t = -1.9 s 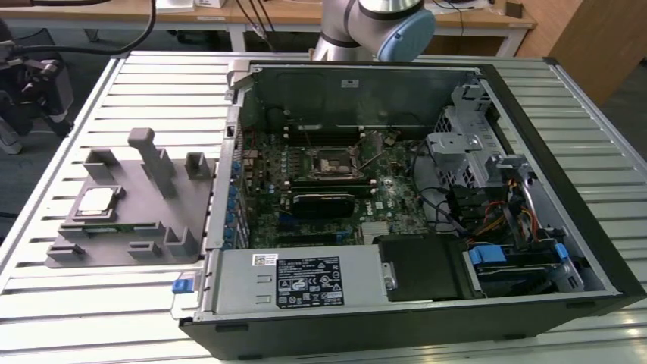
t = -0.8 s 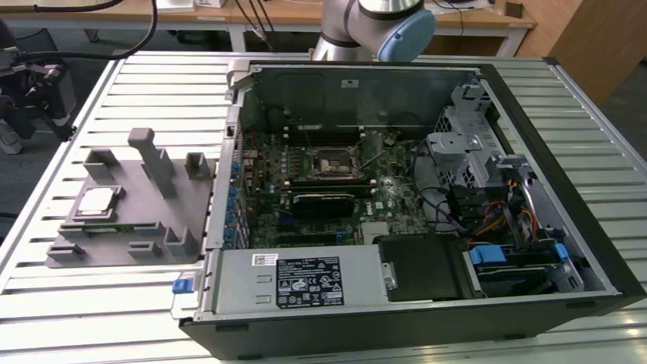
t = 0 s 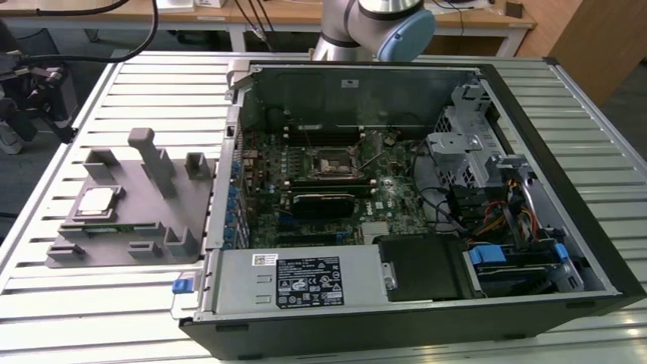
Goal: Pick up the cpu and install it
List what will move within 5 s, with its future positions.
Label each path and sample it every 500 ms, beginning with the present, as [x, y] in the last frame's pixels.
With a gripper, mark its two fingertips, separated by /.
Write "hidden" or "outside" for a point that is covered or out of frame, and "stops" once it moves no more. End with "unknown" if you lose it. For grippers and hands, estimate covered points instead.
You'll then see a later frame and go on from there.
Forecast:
gripper: [73, 144]/[40, 143] [74, 145]/[41, 144] [76, 147]/[43, 146] [78, 150]/[45, 149] [80, 153]/[47, 153] [82, 156]/[50, 156] [89, 158]/[45, 158] [92, 162]/[47, 162] [93, 165]/[49, 166] stops

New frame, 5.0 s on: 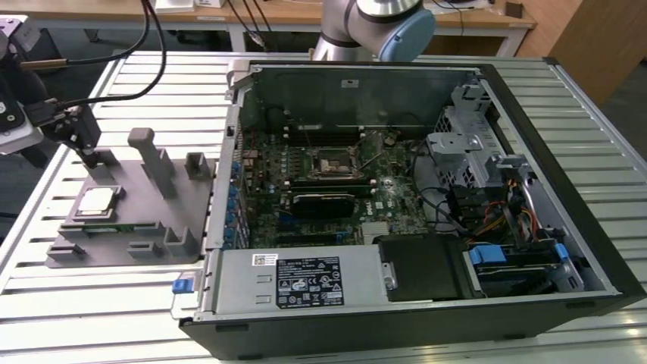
gripper: [96, 168]/[52, 170] [97, 169]/[52, 170] [97, 170]/[53, 171] [98, 171]/[54, 172] [99, 173]/[55, 175] [100, 175]/[57, 177] [101, 176]/[58, 178] [101, 178]/[58, 179] [102, 179]/[59, 181] [103, 181]/[61, 183] [105, 185]/[62, 187]

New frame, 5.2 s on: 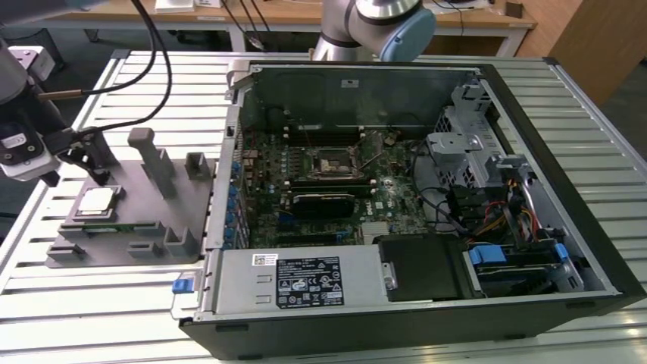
gripper: [105, 186]/[63, 188] [108, 190]/[66, 191] [110, 192]/[68, 194] [111, 194]/[70, 196] [112, 195]/[71, 197] [114, 197]/[73, 199] [115, 199]/[75, 201] [116, 200]/[76, 201] [117, 202]/[78, 203] [118, 204]/[79, 204] [117, 204]/[83, 205]

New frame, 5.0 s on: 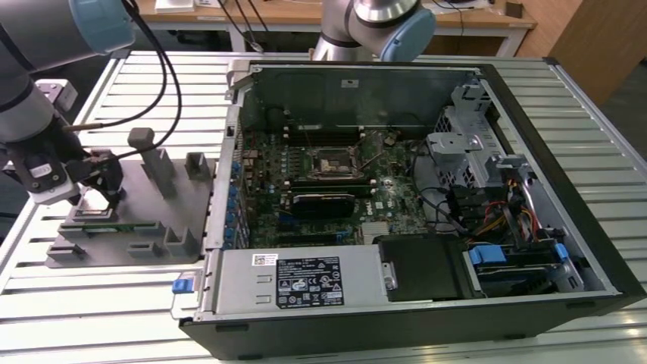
square silver CPU chip: [97, 200] [97, 200] [97, 200] [97, 200] [97, 200] [97, 200] [95, 198] [93, 196] [91, 194] [88, 192] [85, 189]
gripper: [117, 204]/[83, 205] [117, 205]/[83, 206] [115, 205]/[86, 206] [115, 205]/[87, 206] [115, 205]/[87, 206] [116, 204]/[84, 205] [116, 204]/[83, 205] [113, 205]/[86, 205] [112, 203]/[85, 204] [106, 196]/[78, 197] [104, 193]/[76, 194]

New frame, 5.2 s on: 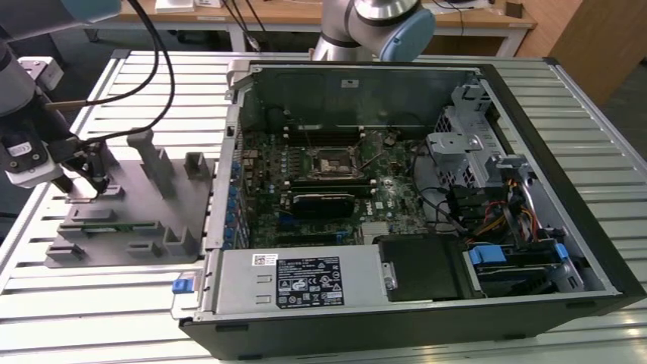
square silver CPU chip: [84, 188] [82, 186] [80, 183] [78, 181] [76, 179] [74, 177] [72, 175] [70, 173] [69, 171] stops
gripper: [104, 193]/[75, 194] [103, 191]/[74, 192] [101, 188]/[72, 189] [99, 186]/[69, 187] [97, 184]/[68, 185] [96, 182]/[66, 183] [95, 180]/[64, 181] [93, 178]/[62, 179] [91, 176]/[60, 177] stops

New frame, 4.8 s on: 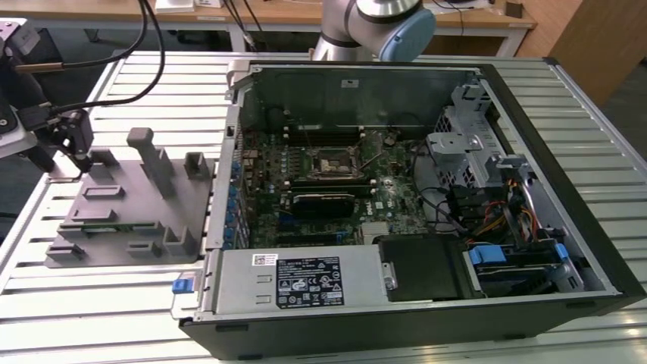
square silver CPU chip: [67, 168] [65, 166] [64, 165] [63, 164] [61, 162] [59, 160] [56, 157] [53, 155] [51, 153] [47, 150] [44, 146]
gripper: [89, 173]/[58, 174] [87, 171]/[56, 172] [86, 170]/[55, 171] [86, 169]/[54, 170] [84, 168]/[53, 168] [83, 165]/[51, 166] [81, 163]/[49, 164] [79, 160]/[46, 161] [77, 158]/[44, 159] [75, 155]/[41, 156] [72, 152]/[39, 153]

